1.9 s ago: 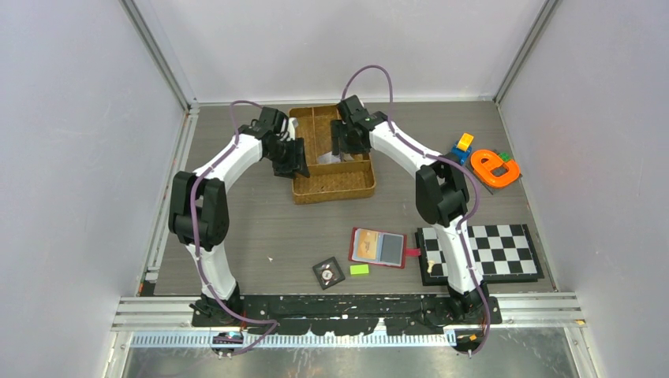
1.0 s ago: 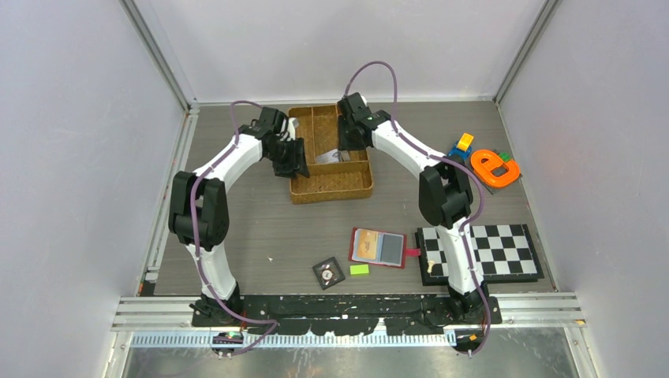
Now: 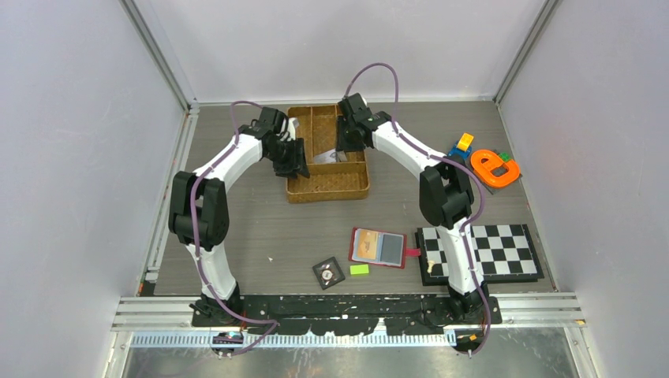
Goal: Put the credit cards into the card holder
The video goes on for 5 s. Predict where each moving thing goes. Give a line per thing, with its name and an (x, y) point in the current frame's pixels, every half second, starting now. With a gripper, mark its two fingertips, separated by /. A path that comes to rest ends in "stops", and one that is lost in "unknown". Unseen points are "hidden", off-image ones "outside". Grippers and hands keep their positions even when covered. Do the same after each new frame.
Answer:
orange credit card with black stripe: (342, 156) (341, 154) (352, 149) (351, 163) (344, 213) (343, 217) (344, 221) (345, 225) (346, 227) (349, 228) (351, 231)
red card holder: (378, 247) (378, 247) (378, 247) (378, 247) (378, 247) (378, 247) (378, 247) (378, 247) (378, 247) (374, 246) (362, 243)
robot's left gripper: (298, 177)/(309, 175) (298, 177)/(309, 175) (296, 174)/(307, 172) (308, 166)/(320, 170) (334, 206)/(338, 212) (337, 218)/(337, 218) (334, 231)/(334, 231) (341, 227)/(341, 227) (343, 229)/(343, 229) (344, 231)/(344, 231) (348, 232)/(348, 232)
robot's right gripper: (337, 150)/(346, 150) (339, 148)/(344, 148) (352, 141)/(353, 141) (356, 159)/(356, 159) (351, 200)/(351, 200) (355, 205)/(364, 203) (387, 239)/(405, 243) (387, 247)/(402, 251) (389, 249)/(403, 252) (389, 248)/(404, 252) (373, 241)/(385, 243)

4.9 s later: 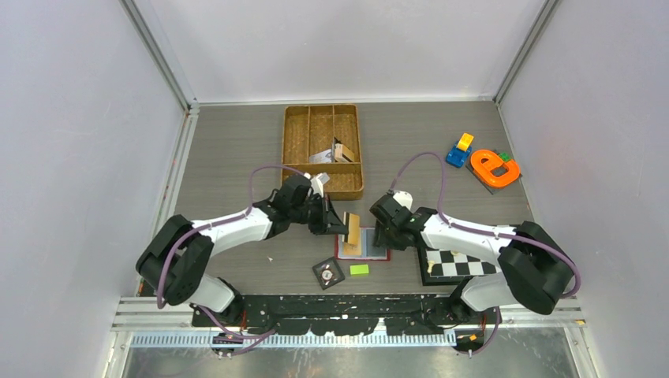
orange credit card with black stripe: (351, 230) (350, 237) (352, 236) (353, 237) (355, 238) (356, 238) (359, 239) (361, 239) (364, 239) (370, 240) (376, 241)
robot's left gripper: (347, 231)/(348, 231) (347, 239)/(347, 239) (350, 238)/(350, 238) (350, 240)/(350, 240) (351, 241)/(352, 241) (352, 241)/(353, 241) (355, 243)/(356, 243) (357, 244)/(360, 243) (349, 244)/(357, 242) (359, 246)/(365, 245) (365, 245)/(370, 244)

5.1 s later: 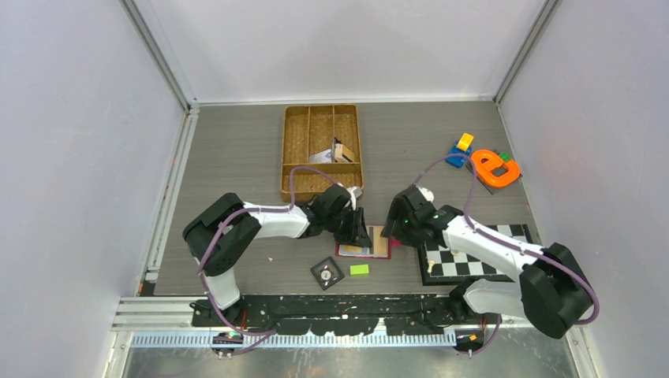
orange credit card with black stripe: (377, 241) (377, 241) (382, 237) (397, 222) hidden hidden hidden hidden hidden hidden hidden
red card holder: (363, 241) (363, 241) (368, 238) (385, 230) (380, 234) (380, 233) (384, 232) (382, 231) (372, 233) stops
robot's left gripper: (364, 244)/(371, 244) (355, 230)/(367, 230) (328, 221)/(341, 219) (315, 217)/(328, 215) (316, 224)/(328, 221) (319, 223)/(332, 219) (323, 221)/(337, 217) (323, 221)/(337, 217) (340, 234)/(347, 233) stops
robot's right gripper: (383, 234)/(402, 241) (398, 237)/(415, 242) (405, 238)/(405, 238) (400, 213)/(400, 213) (351, 233)/(359, 234) (378, 190)/(399, 195) (404, 209)/(426, 212) (409, 213)/(409, 213) (378, 213)/(378, 213) (363, 235)/(363, 235) (359, 233)/(359, 233)

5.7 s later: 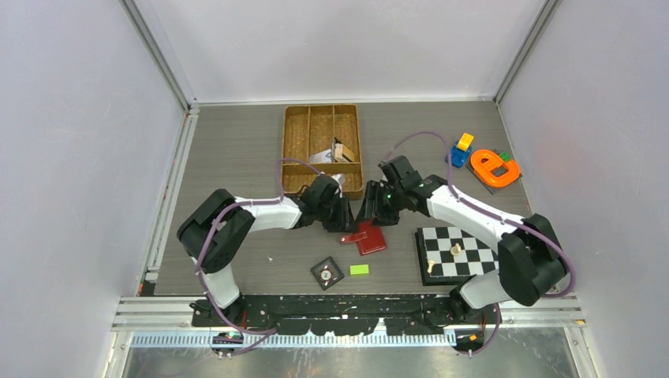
red card holder: (370, 237) (370, 235) (370, 234) (385, 218) (396, 206) (379, 218) (365, 229) stops
robot's left gripper: (351, 230)/(357, 229) (352, 231)/(357, 230) (353, 232)/(356, 231) (347, 231)/(355, 230) (308, 206)/(328, 204) (295, 224)/(315, 222) (297, 229)/(316, 226) (336, 226)/(353, 224) (345, 228)/(358, 228) (348, 229)/(358, 228) (352, 229)/(358, 228)
robot's right gripper: (358, 221)/(372, 224) (374, 223)/(390, 228) (367, 229)/(376, 235) (365, 229)/(368, 230) (398, 200)/(403, 200) (379, 218)/(387, 216) (359, 214)/(379, 211) (394, 224)/(407, 228) (391, 225)/(396, 227) (392, 226)/(392, 226) (383, 221)/(383, 221)

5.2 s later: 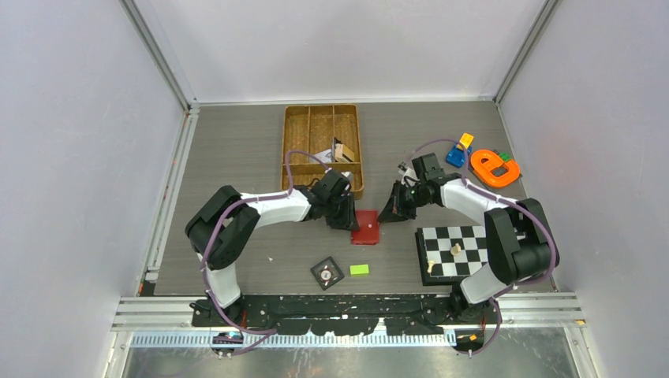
robot's right gripper: (379, 220)/(379, 220) (374, 223)/(374, 223) (373, 224)/(373, 224) (371, 224)/(371, 224) (370, 224)/(370, 224) (370, 224)/(370, 224) (370, 225)/(370, 225) (370, 225)/(370, 225) (370, 226)/(370, 226) (364, 227)/(364, 227) (364, 223)/(367, 224)

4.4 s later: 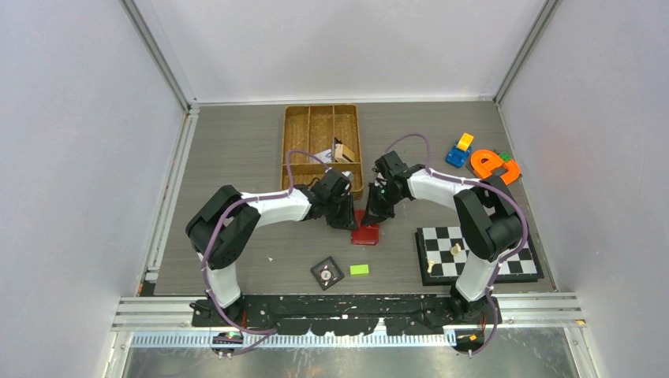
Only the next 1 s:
robot's left gripper: (354, 229)/(357, 228) (351, 228)/(358, 228) (313, 197)/(335, 196)
robot's right gripper: (364, 226)/(364, 226) (364, 224)/(365, 224) (385, 186)/(401, 192)

